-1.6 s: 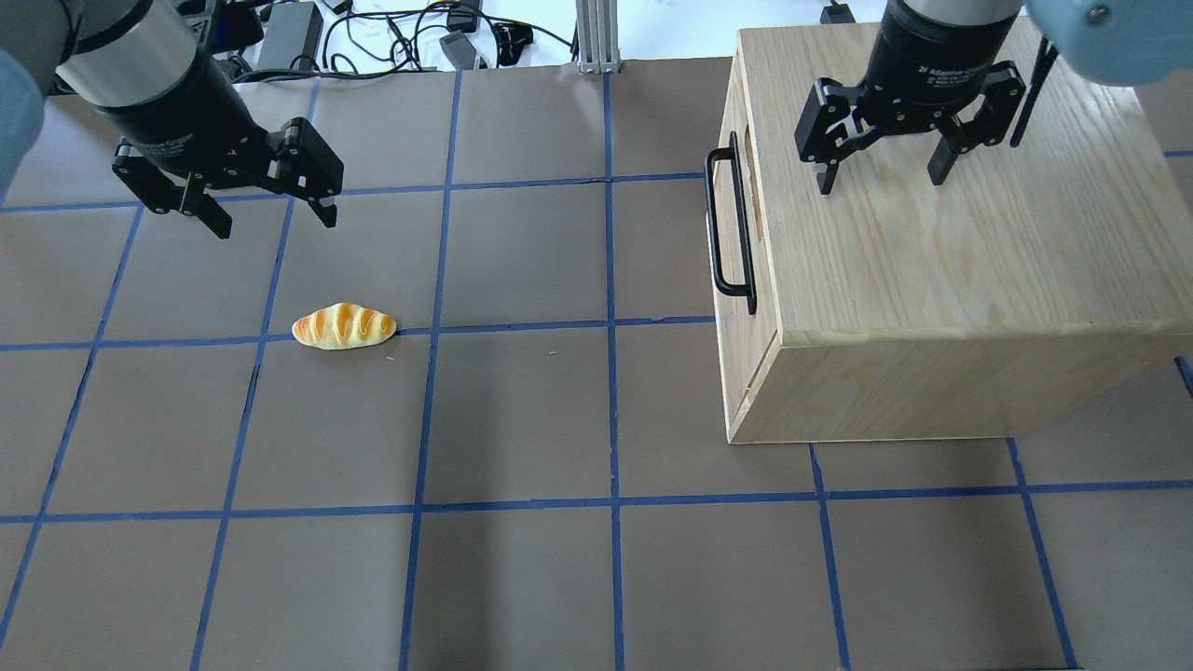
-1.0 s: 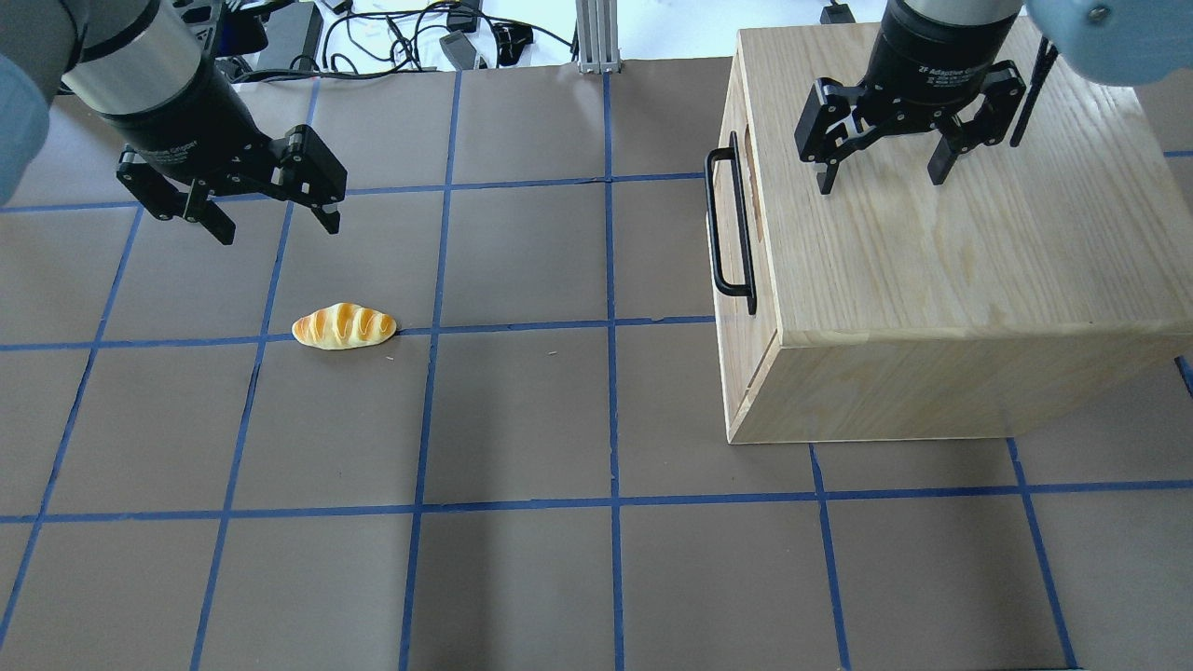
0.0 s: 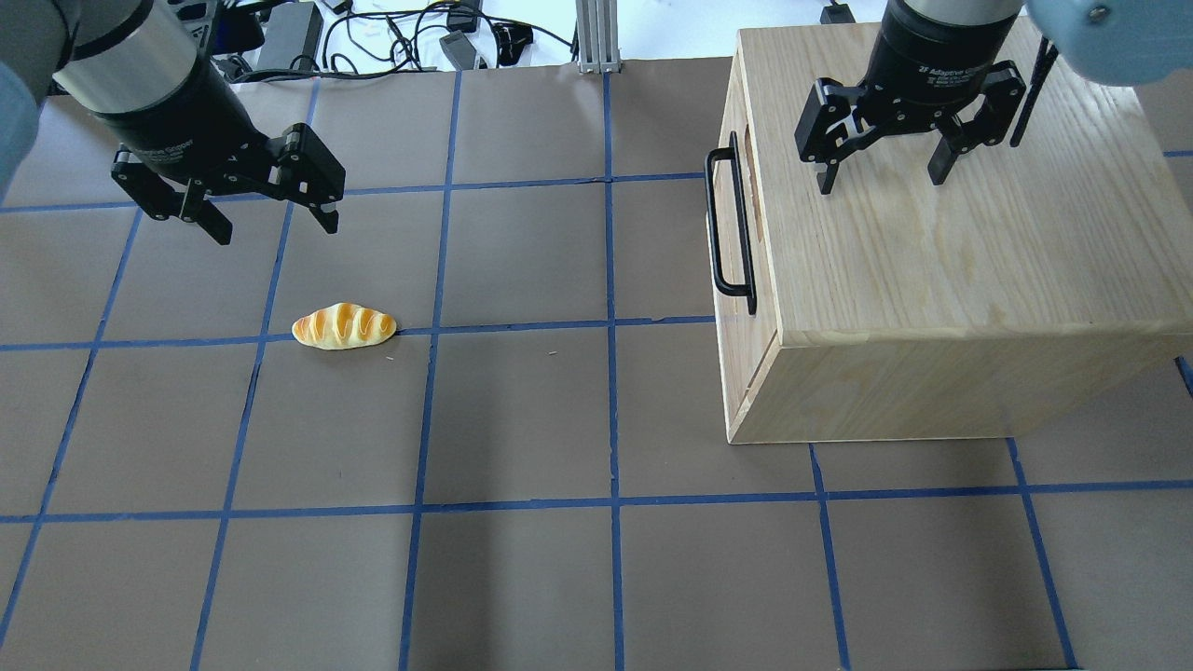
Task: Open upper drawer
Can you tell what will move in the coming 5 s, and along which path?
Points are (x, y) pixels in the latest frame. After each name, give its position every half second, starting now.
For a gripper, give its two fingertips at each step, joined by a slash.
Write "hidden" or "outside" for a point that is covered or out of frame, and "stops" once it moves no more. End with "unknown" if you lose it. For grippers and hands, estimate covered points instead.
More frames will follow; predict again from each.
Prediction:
robot's left gripper: (233, 236)/(332, 225) (231, 229)/(330, 218) (214, 237)/(315, 226) (219, 246)/(320, 236) (224, 250)/(323, 241) (254, 238)/(349, 229) (362, 216)/(450, 203) (502, 216)/(585, 199) (581, 220)/(663, 197) (625, 227)/(706, 204) (633, 235)/(714, 214)

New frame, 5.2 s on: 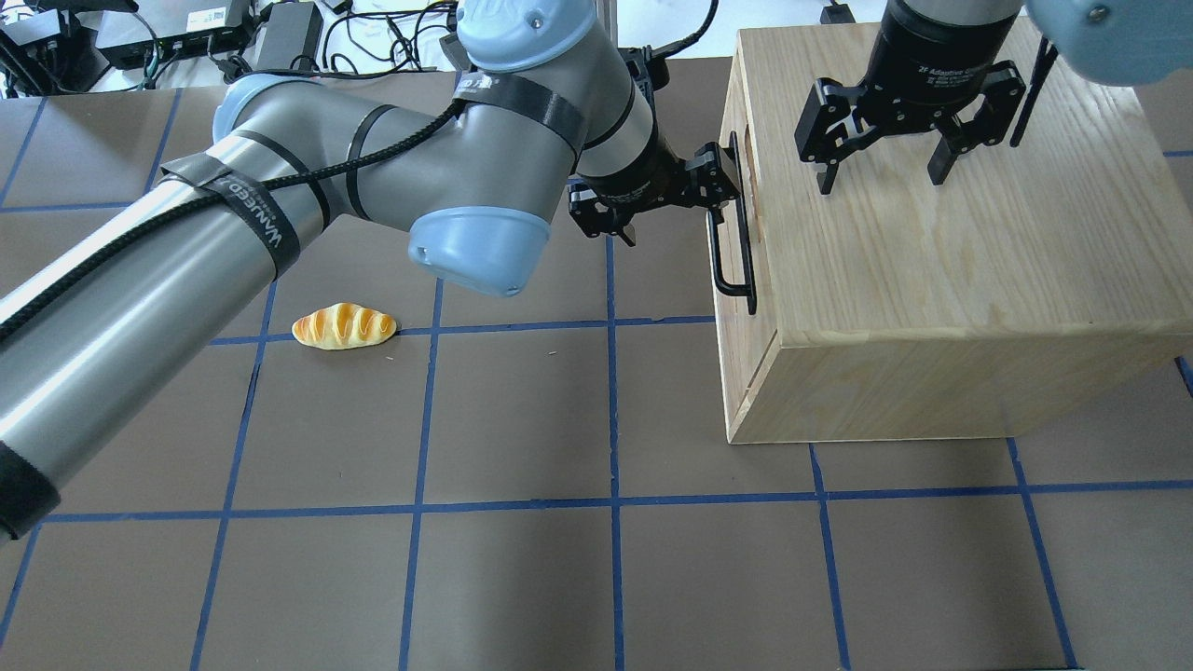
wooden upper drawer with black handle: (869, 222) (868, 222) (867, 222) (863, 222) (852, 222) (844, 222) (837, 222) (824, 222) (806, 223) (787, 223) (770, 224)
robot's left gripper: (636, 237)/(716, 217) (638, 240)/(717, 220) (639, 243)/(718, 223) (637, 242)/(716, 226) (620, 236)/(699, 223) (615, 231)/(693, 217) (609, 229)/(687, 216) (595, 226)/(673, 213) (577, 226)/(655, 211) (556, 221)/(634, 205) (536, 213)/(613, 198)

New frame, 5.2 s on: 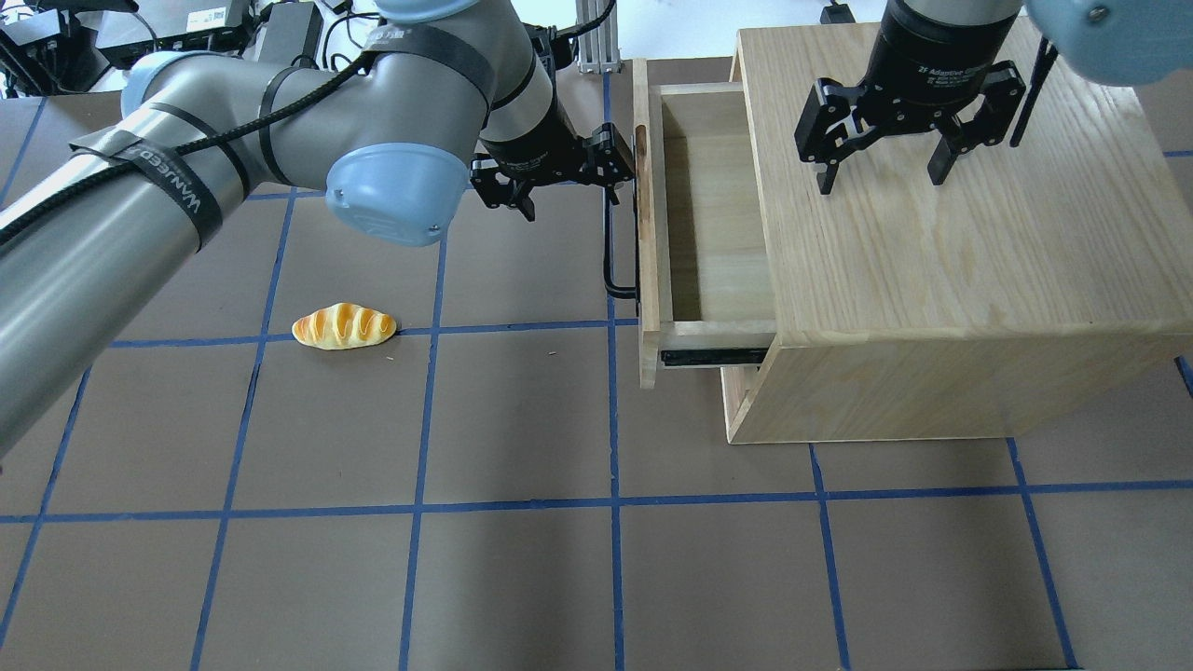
wooden upper drawer with black handle: (762, 224) (745, 224) (741, 224) (729, 224) (715, 225) (703, 226) stops
robot's left gripper: (532, 213)/(608, 198) (518, 210)/(595, 196) (514, 209)/(592, 197) (501, 204)/(578, 195) (490, 203)/(567, 195) (475, 200)/(552, 195) (470, 198)/(547, 194) (458, 196)/(537, 192) (374, 166)/(461, 157) (262, 178)/(355, 169) (218, 200)/(315, 196)

